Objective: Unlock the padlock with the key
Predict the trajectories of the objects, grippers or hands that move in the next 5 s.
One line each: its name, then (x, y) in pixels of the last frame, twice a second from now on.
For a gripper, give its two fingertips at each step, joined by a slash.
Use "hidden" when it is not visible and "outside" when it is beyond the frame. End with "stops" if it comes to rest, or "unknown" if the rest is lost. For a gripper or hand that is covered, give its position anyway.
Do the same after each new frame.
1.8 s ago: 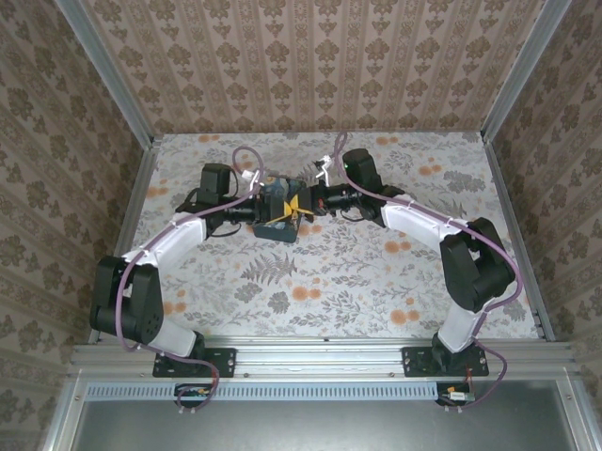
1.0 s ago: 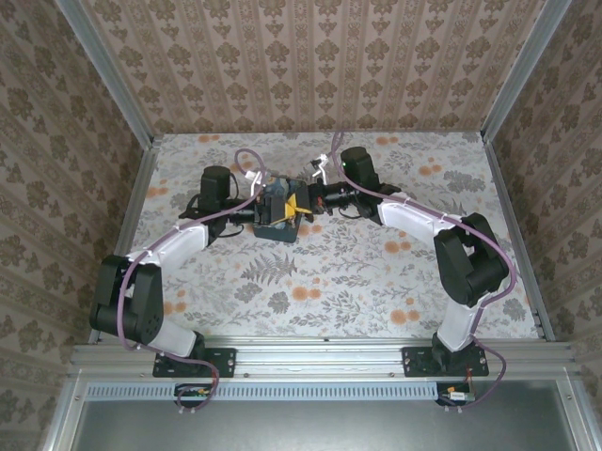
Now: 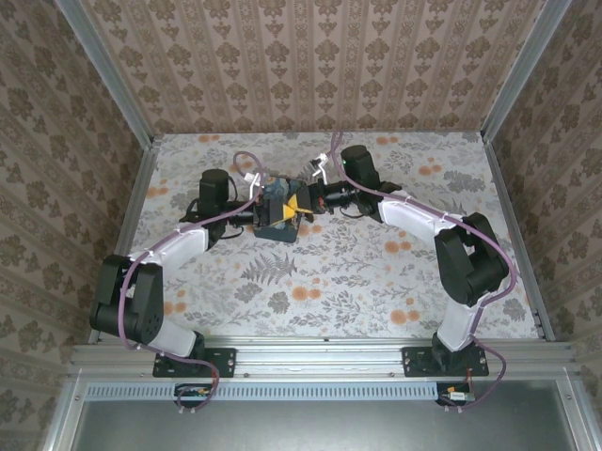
small silver key: (293, 217) (291, 216) (287, 207) (284, 205) (284, 204) (283, 204) (287, 209) (293, 217) stops
robot's left gripper: (293, 214)/(293, 214) (289, 206)/(289, 206) (283, 197)/(283, 197) (282, 193)/(282, 193) (282, 192)/(282, 192) (282, 190)/(282, 190) (281, 196)/(282, 194) (279, 202)/(283, 199) (289, 218)/(293, 217) (292, 219)/(293, 218) (294, 216)/(294, 216)
robot's right gripper: (289, 205)/(289, 205) (305, 186)/(309, 190) (290, 191)/(292, 194) (286, 197)/(288, 200) (284, 196)/(286, 198) (284, 194)/(284, 194) (293, 201)/(293, 201) (298, 218)/(298, 218) (297, 226)/(297, 226) (297, 227)/(297, 227) (299, 221)/(303, 222)

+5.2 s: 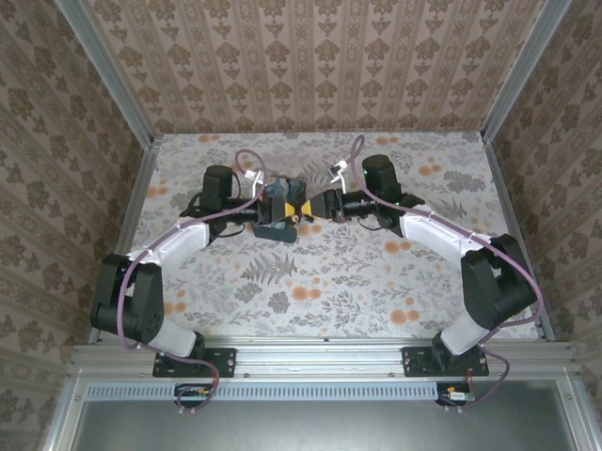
small silver key: (295, 218) (294, 209) (293, 209) (292, 208) (289, 206) (288, 206) (289, 207) (290, 208) (291, 207) (292, 207) (320, 203)
robot's left gripper: (293, 211)/(294, 211) (291, 198)/(291, 198) (290, 196)/(290, 196) (289, 196)/(289, 196) (287, 195)/(287, 195) (287, 193)/(287, 193) (287, 195)/(287, 194) (287, 194)/(287, 194) (285, 192)/(285, 192) (283, 195)/(286, 192) (275, 211)/(289, 204)
robot's right gripper: (302, 211)/(308, 213) (300, 199)/(305, 204) (293, 199)/(297, 204) (290, 197)/(293, 202) (288, 200)/(289, 203) (287, 198)/(289, 203) (288, 198)/(289, 202) (287, 198)/(288, 200) (287, 197)/(287, 197) (289, 200)/(289, 200) (323, 204)/(323, 204)

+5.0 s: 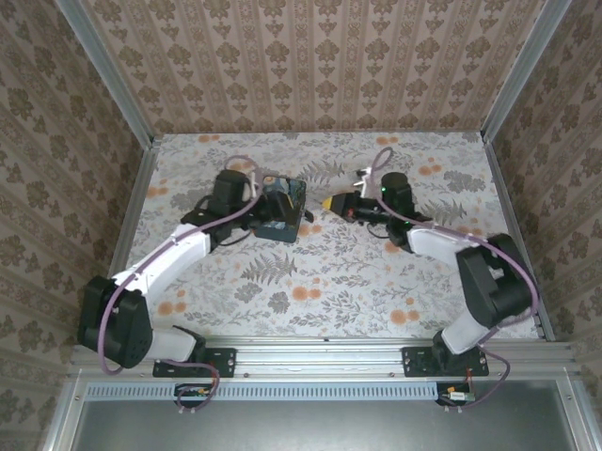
dark teal lock box: (279, 209) (279, 209) (279, 209) (270, 205) (262, 201) (261, 200) (261, 200) (261, 200) (264, 199) (275, 199) (290, 205)
small silver key: (320, 203) (388, 209) hidden hidden (383, 222) (381, 221) (380, 221) (376, 222) (362, 231) (350, 239) (336, 240)
robot's left gripper: (276, 212)/(290, 205) (312, 235)/(332, 223) (311, 221)/(327, 204) (267, 234)/(285, 218) (280, 230)/(301, 216) (282, 227)/(299, 216) (278, 226)/(293, 218) (276, 225)/(288, 219) (279, 224)/(287, 220) (291, 224)/(298, 220) (304, 225)/(310, 220)
robot's right gripper: (324, 204)/(324, 204) (389, 205)/(389, 205) (403, 209)/(403, 209) (397, 212)/(397, 212) (386, 215)/(386, 215) (383, 213)/(383, 213) (382, 213)/(382, 213) (379, 214)/(379, 214) (375, 216)/(375, 216) (353, 230)/(353, 230) (335, 240)/(335, 240)

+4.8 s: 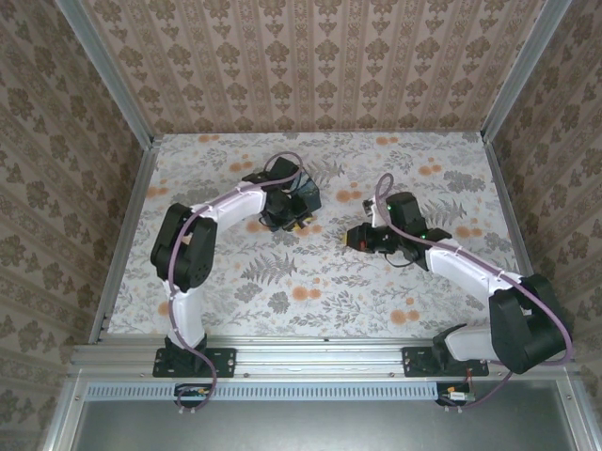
dark teal lock box: (289, 200) (291, 212) (291, 216) (289, 216) (288, 216) (288, 216) (286, 217) (283, 218) (279, 220) (275, 223) (272, 226)
small silver key: (342, 243) (327, 234) (318, 231) (314, 229) (312, 228) (311, 228) (309, 227) (307, 228) (306, 229) (303, 232) (299, 235)
robot's left gripper: (301, 225)/(307, 220) (307, 224)/(312, 218) (302, 229)/(306, 222) (301, 228)/(304, 221) (300, 228)/(304, 221) (299, 228)/(303, 221) (298, 228)/(302, 221) (297, 228)/(301, 221) (296, 229)/(299, 221) (292, 233)/(295, 225) (289, 235)/(293, 228)
robot's right gripper: (344, 239)/(344, 239) (329, 235)/(329, 235) (325, 232)/(325, 232) (319, 231)/(319, 231) (316, 230)/(316, 230) (316, 229)/(316, 229) (314, 228)/(314, 228) (312, 229)/(312, 229) (310, 230)/(310, 230) (305, 235)/(305, 235) (302, 238)/(302, 238)

